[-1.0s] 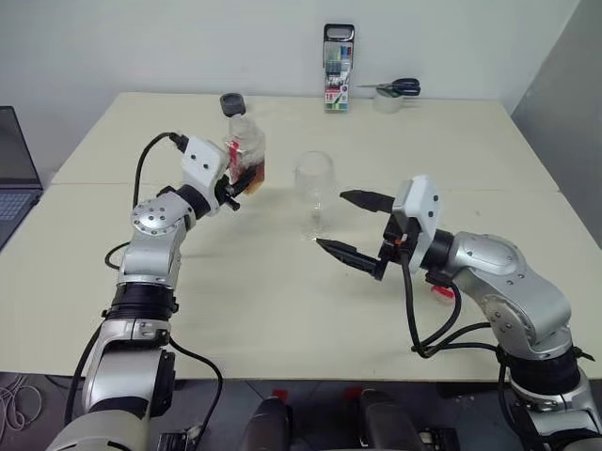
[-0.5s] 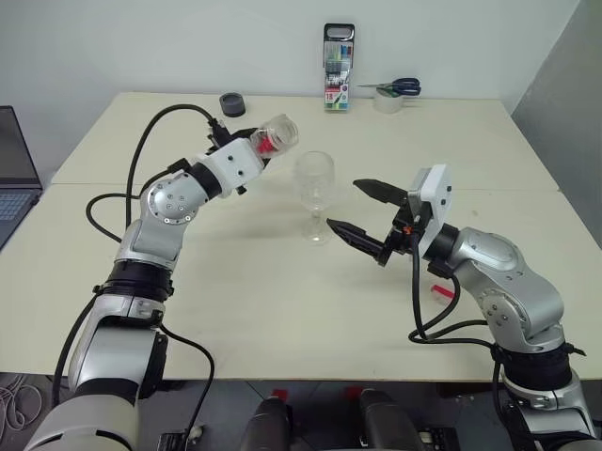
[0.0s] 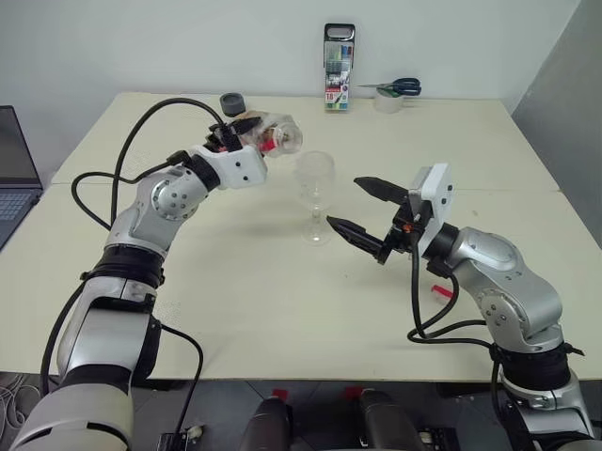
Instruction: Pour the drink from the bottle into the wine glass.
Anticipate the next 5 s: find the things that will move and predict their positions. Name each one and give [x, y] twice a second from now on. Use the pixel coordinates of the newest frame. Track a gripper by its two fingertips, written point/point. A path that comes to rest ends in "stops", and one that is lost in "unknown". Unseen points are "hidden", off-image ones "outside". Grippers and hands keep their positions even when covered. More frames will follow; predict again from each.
clear plastic bottle with red label: [262, 134] [265, 124] [267, 118] [268, 115] [266, 111] [265, 106] [266, 100] [265, 96] [266, 100] [276, 110] [220, 151]
left gripper: [262, 118]/[260, 149] [266, 108]/[258, 139] [268, 100]/[258, 132] [271, 99]/[259, 130] [269, 96]/[255, 126] [268, 89]/[254, 119] [270, 83]/[255, 114] [269, 79]/[254, 110] [268, 84]/[255, 114] [270, 93]/[265, 122] [229, 153]/[204, 159]
right gripper: [354, 179]/[326, 217] [363, 183]/[334, 218] [377, 192]/[348, 226] [376, 192]/[348, 225] [370, 189]/[341, 223] [360, 188]/[330, 222] [353, 192]/[322, 226] [352, 194]/[322, 228] [353, 194]/[323, 227] [356, 189]/[325, 224] [344, 202]/[317, 238]

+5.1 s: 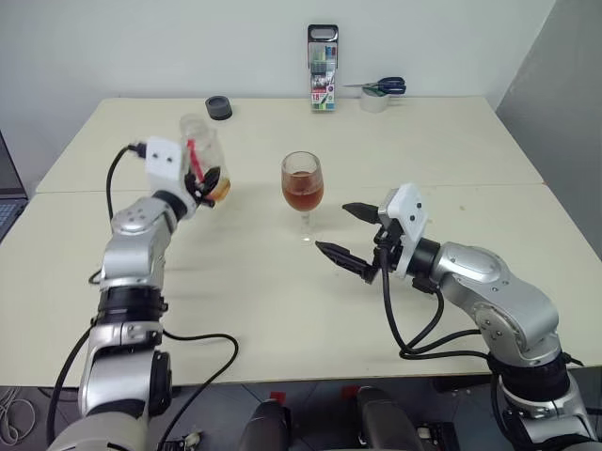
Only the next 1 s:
clear plastic bottle with red label: [205, 161] [181, 196] [181, 198]
left gripper: [219, 167]/[188, 167] [196, 201]/[166, 205] [209, 209]/[162, 209]
right gripper: [341, 206]/[315, 242] [321, 209]/[298, 248] [318, 206]/[294, 246]

